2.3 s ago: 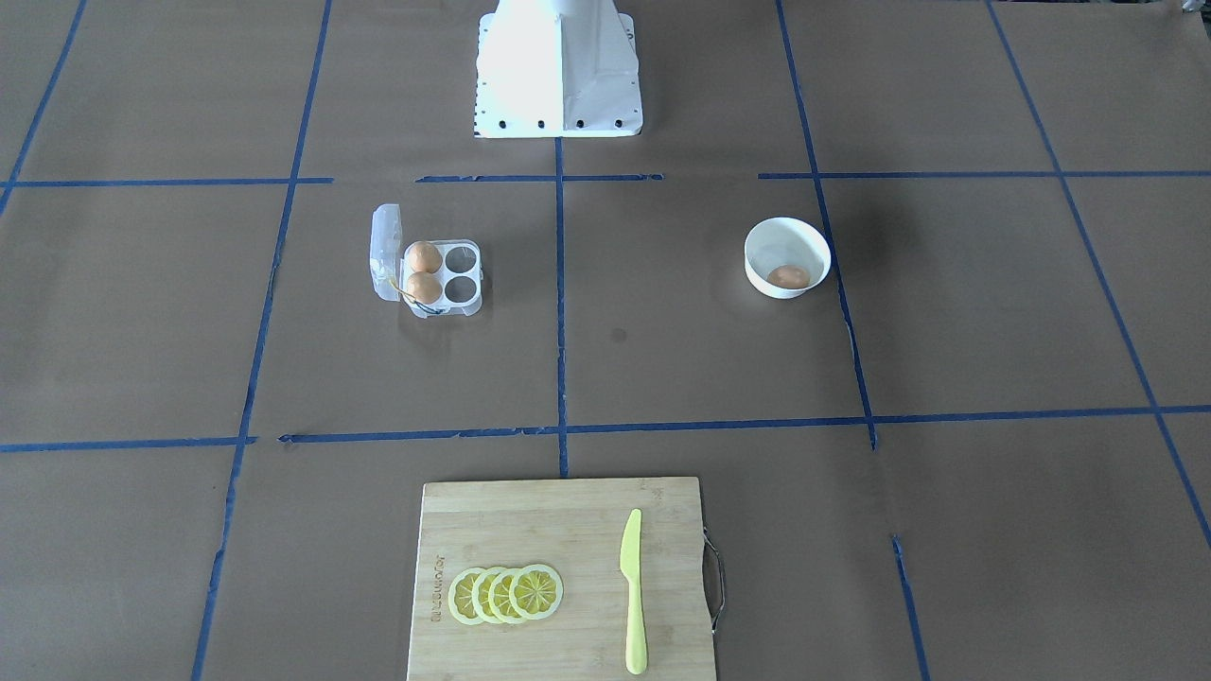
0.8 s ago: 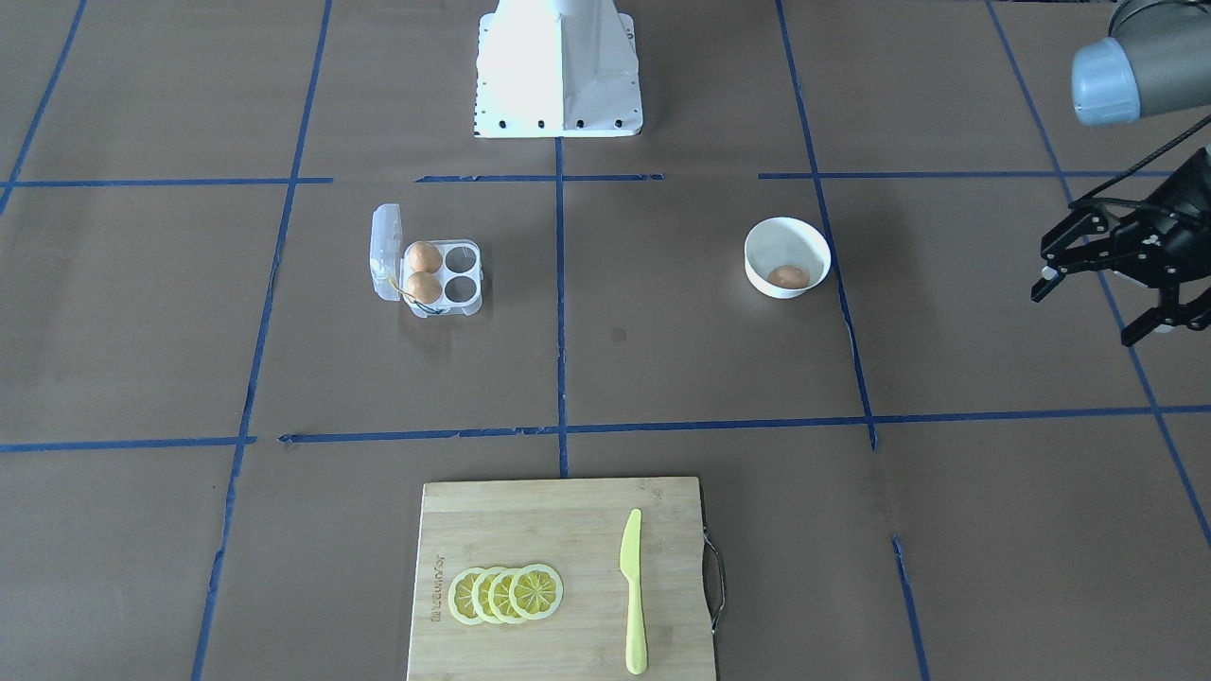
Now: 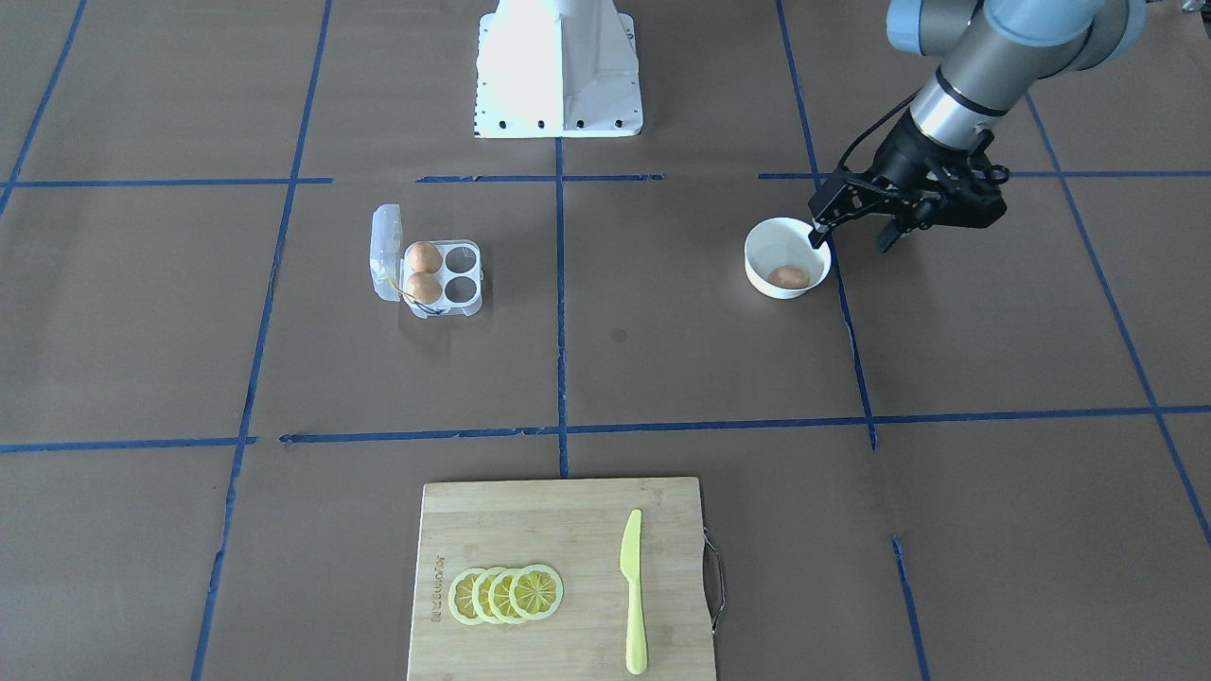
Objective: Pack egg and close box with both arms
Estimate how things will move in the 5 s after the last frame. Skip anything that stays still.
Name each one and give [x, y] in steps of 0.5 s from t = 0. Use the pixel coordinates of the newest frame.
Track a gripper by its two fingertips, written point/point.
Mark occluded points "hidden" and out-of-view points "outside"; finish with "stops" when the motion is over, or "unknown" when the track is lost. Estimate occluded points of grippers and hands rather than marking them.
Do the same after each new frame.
brown egg: [789, 278] [789, 278] [789, 278] [789, 278] [789, 278] [791, 280] [793, 281] [794, 278] [774, 272] [707, 257] [640, 243]
robot's left gripper: [876, 249]/[815, 244] [827, 246]/[772, 250] [827, 255]/[773, 261] [817, 260]/[765, 266] [814, 267]/[762, 273] [812, 272]/[760, 279] [811, 275]/[763, 281] [807, 277]/[768, 282] [809, 264]/[770, 268] [819, 228]/[780, 229] [675, 240]/[635, 237]

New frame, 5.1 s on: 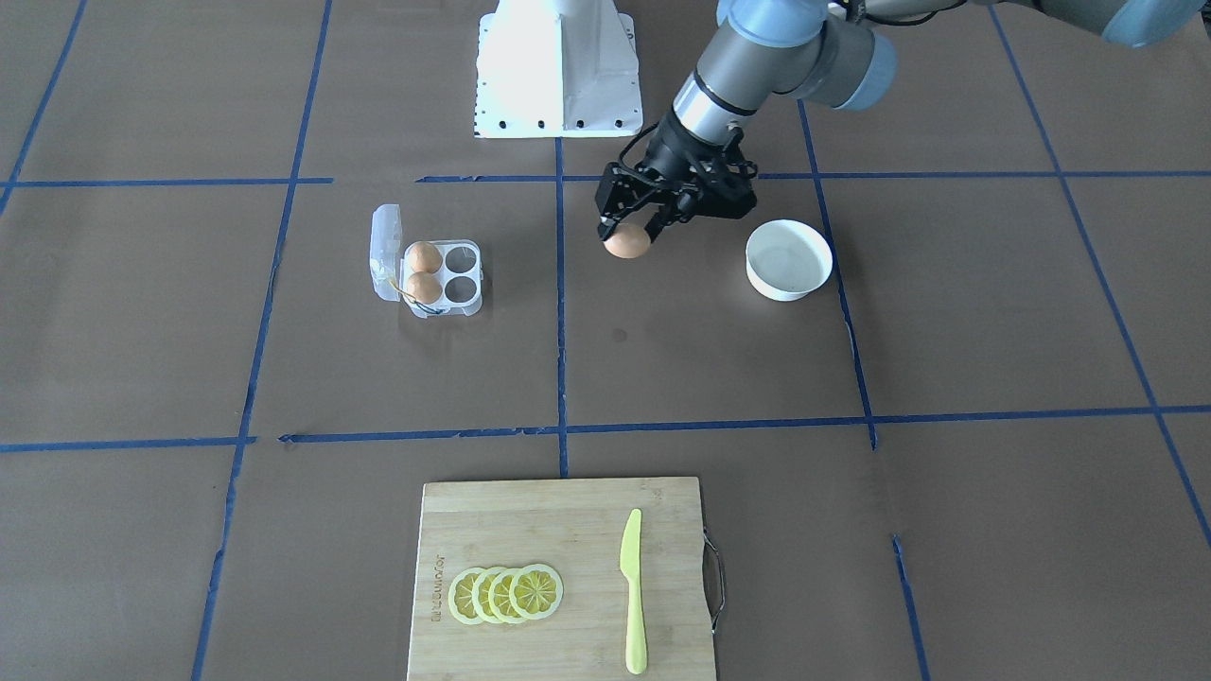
brown egg: [628, 240] [571, 246] [514, 252] [457, 257] stops
robot's left gripper: [643, 240]/[603, 236] [517, 228]/[480, 218] [469, 250]/[433, 241] [474, 248]/[429, 236] [481, 240]/[426, 221] [559, 247]/[498, 227] [701, 260]/[628, 243] [895, 262]/[811, 243] [1046, 284]/[948, 262] [1091, 295]/[988, 272] [1113, 302]/[1011, 281]
robot's right gripper: outside outside outside outside outside outside [40, 249]/outside [258, 252]/[208, 259] [338, 236]/[329, 237] [429, 233]/[429, 233] [499, 221]/[493, 223]

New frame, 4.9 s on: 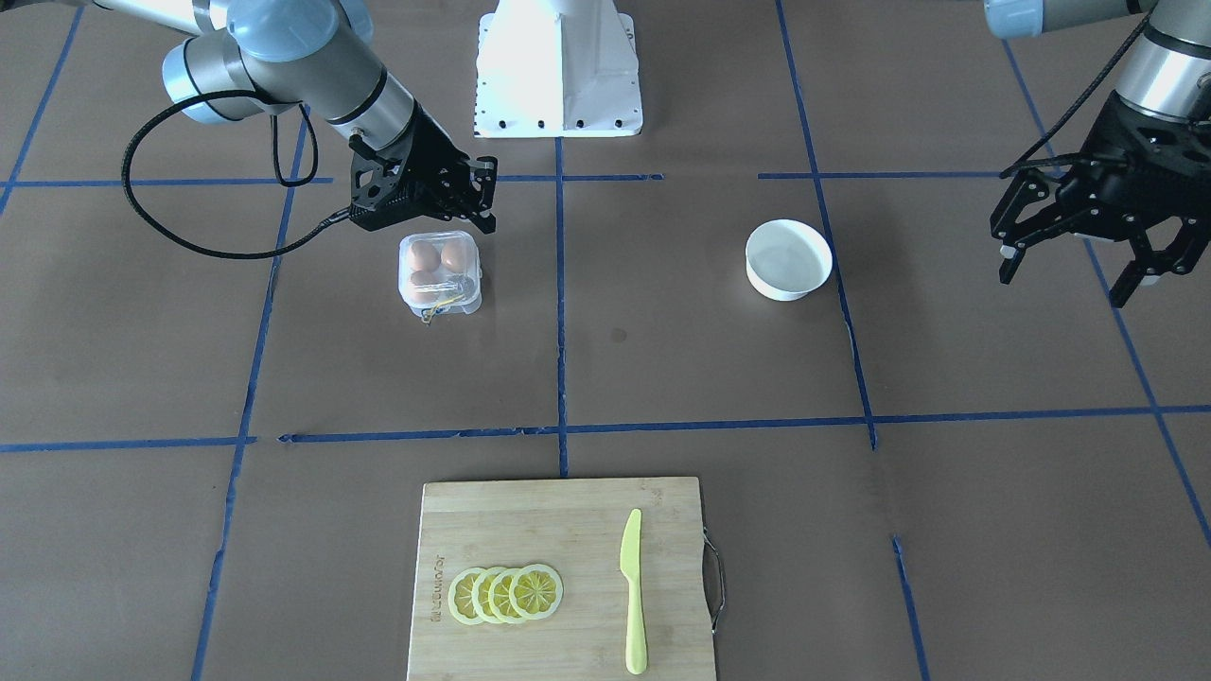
robot's left gripper: [1111, 302]/[1009, 280] outside/[1108, 283] outside outside outside outside outside outside outside outside outside
robot's right gripper: [497, 222]/[494, 223] [455, 242]/[408, 253] [254, 280]/[159, 301] outside outside outside outside outside stops

